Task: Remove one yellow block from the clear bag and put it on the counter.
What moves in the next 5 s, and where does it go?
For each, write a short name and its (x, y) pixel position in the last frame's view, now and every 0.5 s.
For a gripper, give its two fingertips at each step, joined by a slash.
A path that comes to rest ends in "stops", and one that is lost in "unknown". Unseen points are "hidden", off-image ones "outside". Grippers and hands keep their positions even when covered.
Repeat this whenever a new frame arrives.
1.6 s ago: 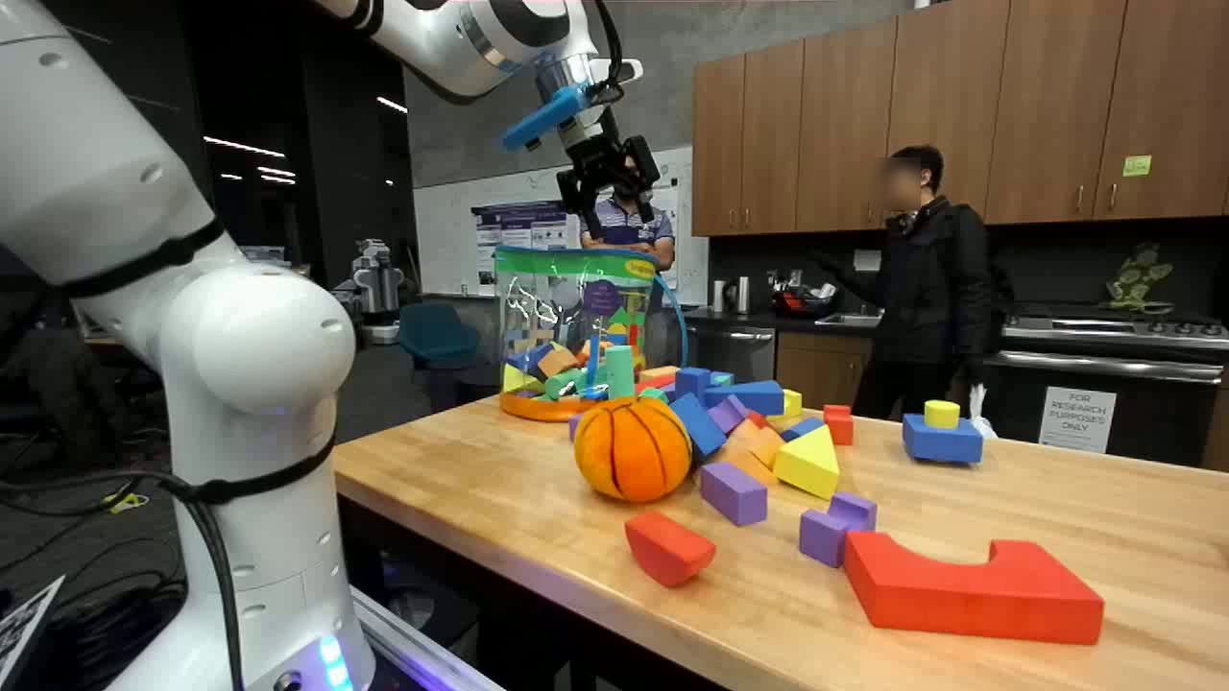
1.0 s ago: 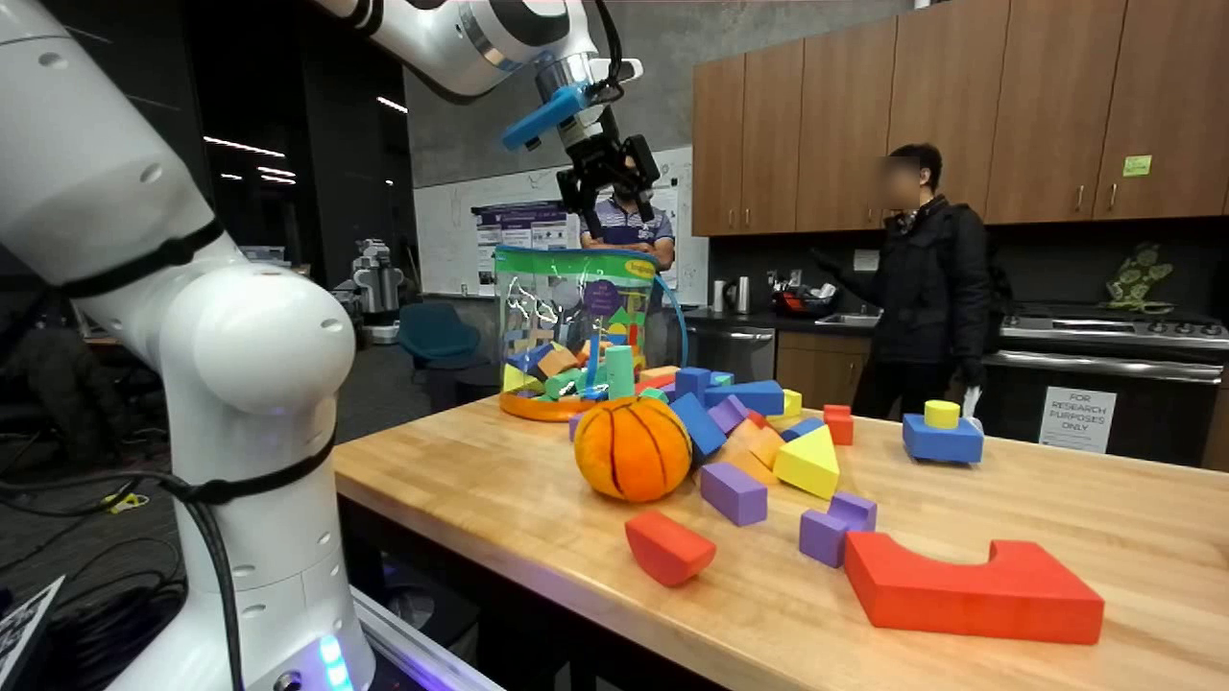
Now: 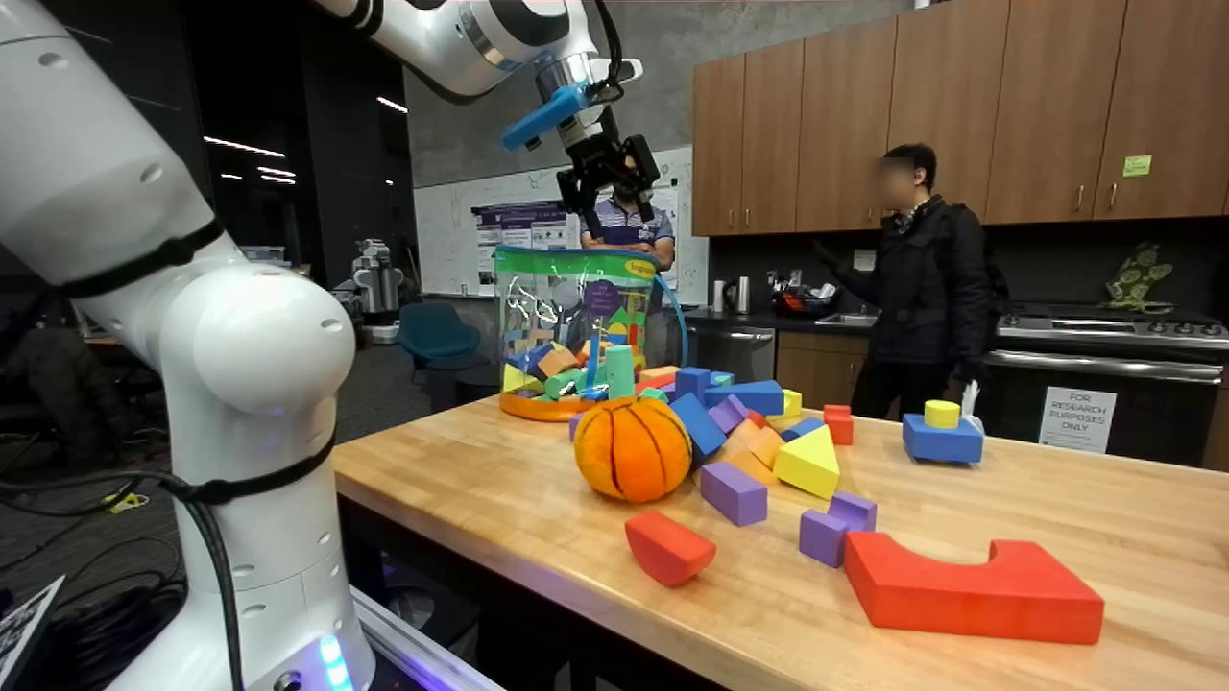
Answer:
gripper: (648, 224)/(602, 240) (648, 224)/(602, 240) (648, 224)/(602, 240) (648, 224)/(602, 240) (648, 225)/(601, 240) (654, 194)/(607, 215) (654, 126)/(611, 158) (646, 137)/(608, 167) (623, 179)/(586, 203) (602, 207)/(565, 229) (600, 213)/(563, 234)

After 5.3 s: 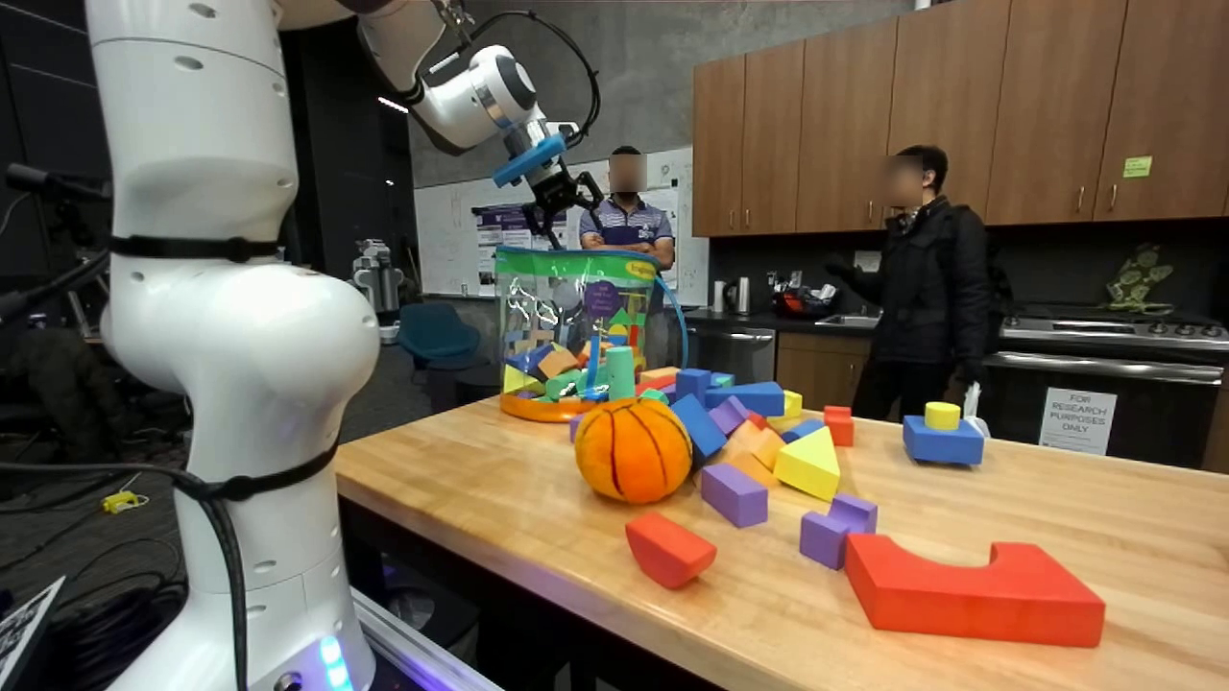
gripper: (600, 230)/(562, 249) (599, 260)/(561, 278) (597, 280)/(560, 297) (606, 282)/(569, 297) (602, 293)/(564, 306) (600, 297)/(563, 309) (600, 326)/(563, 335) (603, 346)/(567, 353) stops

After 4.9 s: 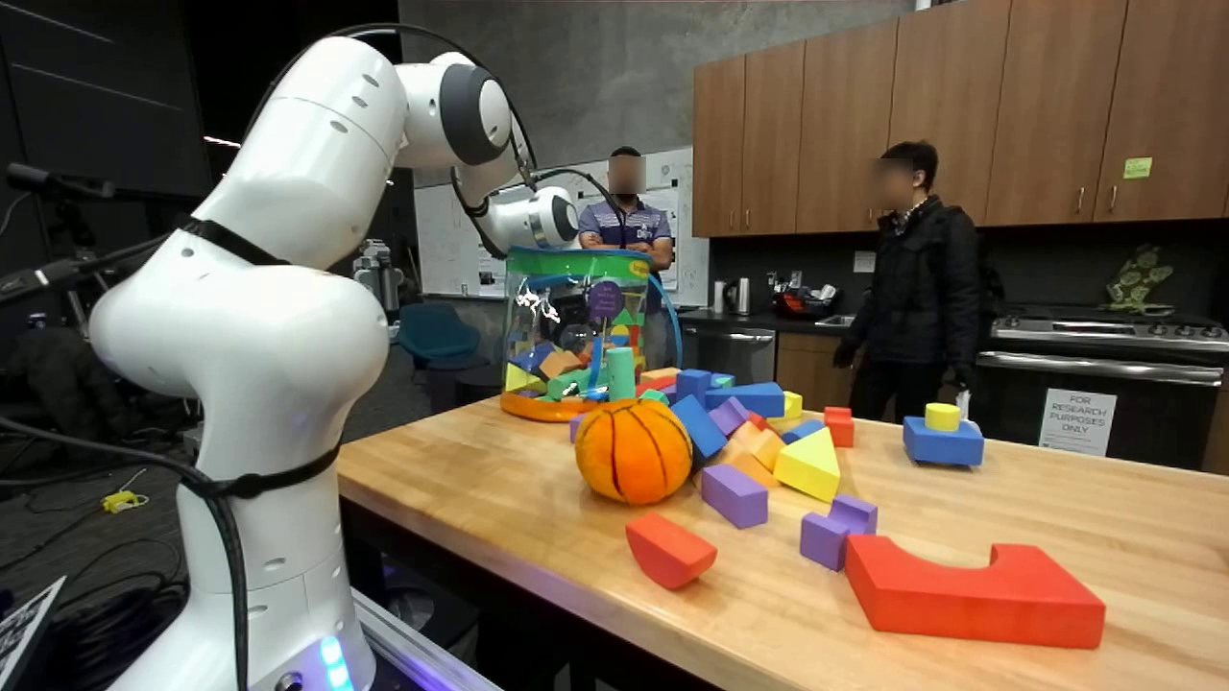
yellow-orange foam block: hidden hidden hidden hidden hidden (616, 290) (627, 247) (648, 204) (714, 219) (768, 274) (792, 348)
gripper: (599, 349)/(561, 356) (596, 346)/(560, 351) (591, 351)/(570, 354) (589, 354)/(582, 355) (600, 341)/(594, 342) (620, 303)/(613, 305) (621, 245)/(615, 248) (641, 208)/(634, 210) (702, 224)/(694, 226) (764, 276)/(756, 277) (778, 357)/(770, 356)

